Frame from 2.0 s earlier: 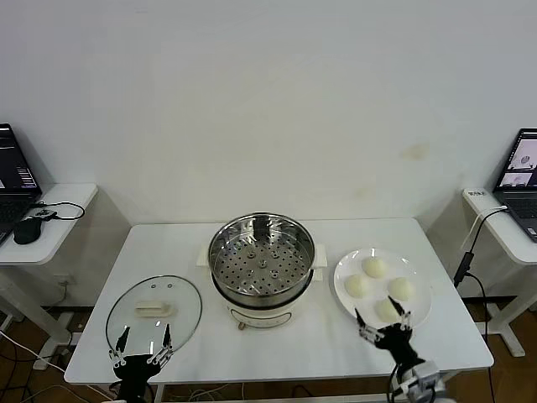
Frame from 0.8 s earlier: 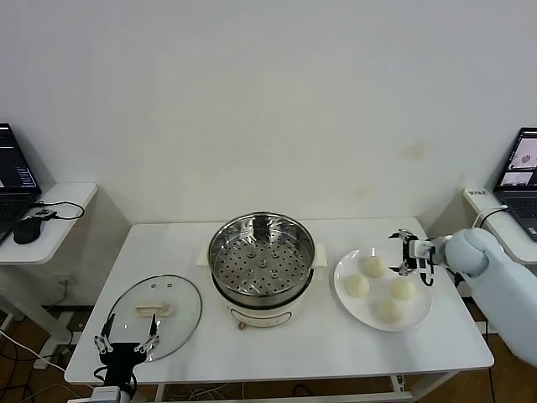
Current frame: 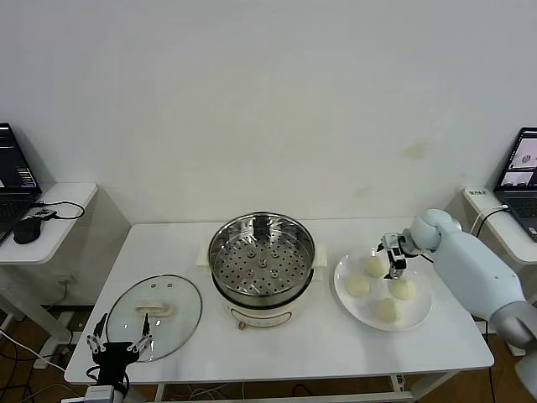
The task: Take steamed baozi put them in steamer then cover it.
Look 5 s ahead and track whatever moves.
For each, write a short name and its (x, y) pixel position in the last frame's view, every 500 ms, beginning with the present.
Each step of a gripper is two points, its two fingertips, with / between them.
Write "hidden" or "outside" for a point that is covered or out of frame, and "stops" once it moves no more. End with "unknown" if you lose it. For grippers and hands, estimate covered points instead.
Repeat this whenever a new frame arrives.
white baozi: (375, 267) (375, 267) (376, 263) (349, 224) (322, 215) (296, 224) (269, 234) (259, 238) stops
robot's left gripper: (106, 313)/(146, 313) (107, 313)/(147, 313) (106, 312)/(147, 312) (109, 308)/(148, 308) (103, 306)/(143, 305) (98, 304)/(139, 303) stops
robot's right gripper: (378, 253)/(383, 279) (373, 256)/(378, 278) (376, 253)/(380, 272) (352, 212)/(357, 232) (288, 196)/(299, 216) (255, 221)/(273, 237) (250, 232)/(270, 243) (248, 231)/(274, 244) (277, 204)/(295, 230) (352, 220)/(361, 251) (377, 258)/(384, 288)

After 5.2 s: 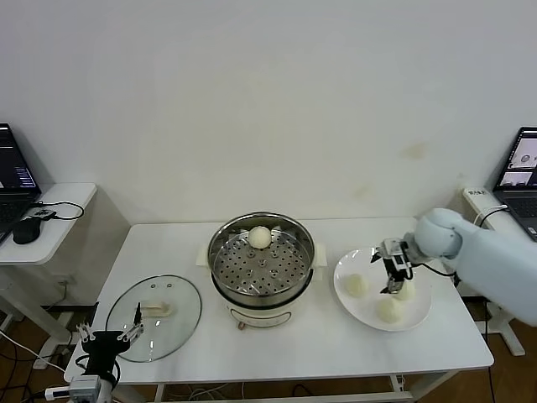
white baozi: (357, 285) (357, 285) (356, 285) (336, 270) (304, 245) (271, 220) (235, 249) (233, 255) stops
robot's left gripper: (97, 302)/(138, 302) (92, 303)/(133, 303) (90, 303)/(132, 303) (93, 299)/(134, 300) (96, 295)/(137, 296) (89, 296)/(132, 296) (91, 294)/(133, 294) (90, 295)/(132, 294) (88, 294)/(130, 294) (94, 295)/(135, 295) (97, 298)/(138, 299)
robot's right gripper: (372, 266)/(379, 295) (356, 271)/(363, 299) (357, 278)/(362, 298) (364, 263)/(368, 282) (341, 207)/(344, 228) (273, 213)/(274, 235) (239, 240)/(239, 261) (237, 247)/(236, 268) (258, 223)/(262, 253) (338, 228)/(347, 259) (387, 269)/(399, 299)

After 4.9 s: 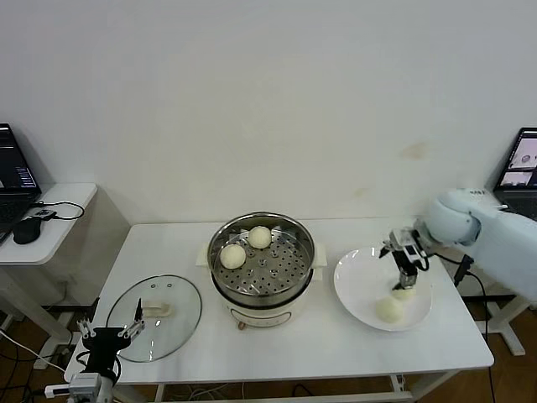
white baozi: (389, 310) (389, 310) (389, 310) (389, 308) (386, 276) (342, 237) (285, 233) (261, 263) (261, 275) (262, 277) (263, 279)
robot's right gripper: (381, 261)/(392, 291) (398, 290)/(409, 320) (388, 297)/(398, 326) (388, 301)/(394, 323) (390, 278)/(396, 298) (347, 214)/(351, 235) (276, 223)/(286, 244) (255, 258)/(272, 274) (252, 272)/(274, 286) (254, 244)/(279, 266) (327, 219)/(341, 248)

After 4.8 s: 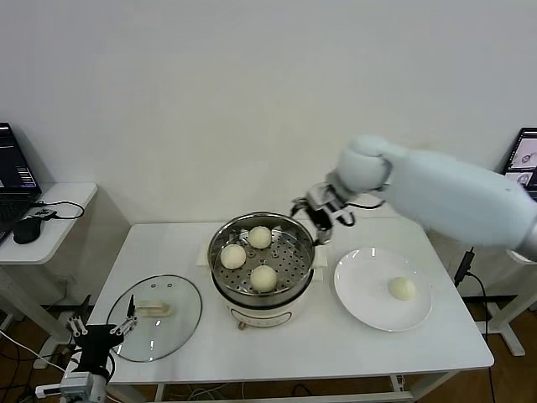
white baozi: (402, 289) (402, 289) (402, 289) (402, 289) (401, 288) (382, 251) (362, 223) (333, 235) (304, 247) (286, 255) (286, 255)
robot's right gripper: (289, 222)/(307, 250) (372, 234)/(382, 264) (400, 264)/(408, 293) (401, 273)/(407, 301) (402, 280)/(406, 301) (403, 267)/(408, 287) (358, 209)/(361, 231) (295, 215)/(297, 238) (291, 237)/(292, 259) (289, 241)/(290, 266) (297, 217)/(294, 248)

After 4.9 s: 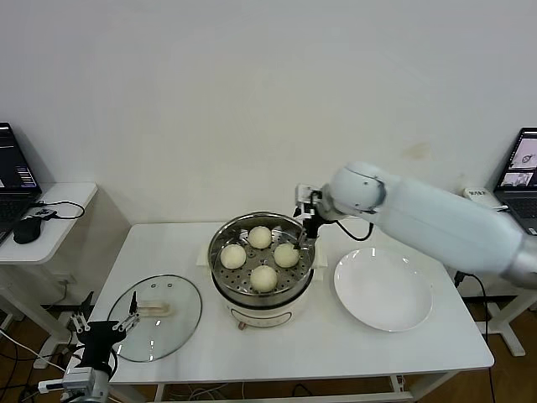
glass lid with cream handle: (154, 318) (154, 318) (154, 318) (154, 318) (154, 318) (154, 318) (154, 318) (154, 318) (138, 311) (121, 291) (148, 264)
robot's left gripper: (91, 292)/(133, 291) (94, 294)/(135, 293) (91, 299)/(132, 301) (108, 297)/(134, 314) (137, 299)/(145, 319) (144, 293)/(148, 313) (147, 279)/(149, 299) (149, 282)/(151, 296) (143, 287)/(144, 290) (119, 268)/(120, 270) (124, 231)/(126, 233)
robot's right gripper: (294, 222)/(294, 252) (314, 199)/(299, 228) (364, 210)/(335, 228) (430, 260)/(394, 267) (461, 295)/(422, 297) (462, 308)/(423, 310) (461, 315)/(423, 317) (457, 317)/(419, 319) (450, 316)/(413, 319) (442, 315)/(405, 320) (428, 316)/(392, 321)

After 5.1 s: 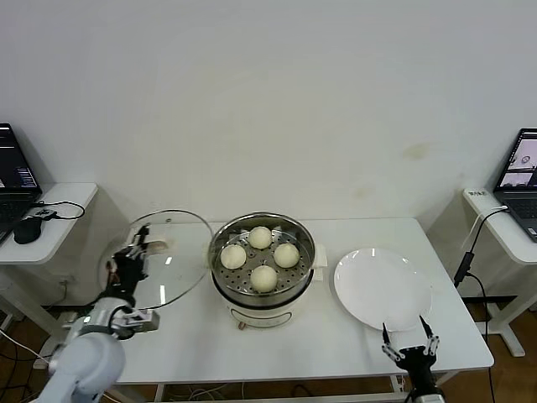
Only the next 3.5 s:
glass lid with cream handle: (156, 259) (203, 252) (237, 249) (257, 252) (261, 253) stops
robot's left gripper: (133, 228)/(135, 230) (190, 221)/(191, 223) (229, 212)/(229, 214) (251, 217)/(251, 219) (261, 221)/(261, 223) (260, 220)/(261, 225) (245, 218)/(251, 239) (184, 257)/(216, 276)
robot's right gripper: (424, 317)/(389, 322) (411, 319)/(376, 326) (405, 322)/(371, 329) (402, 324)/(369, 332) (401, 325)/(368, 333) (399, 326)/(366, 335) (400, 328)/(367, 337) (395, 326)/(362, 335)

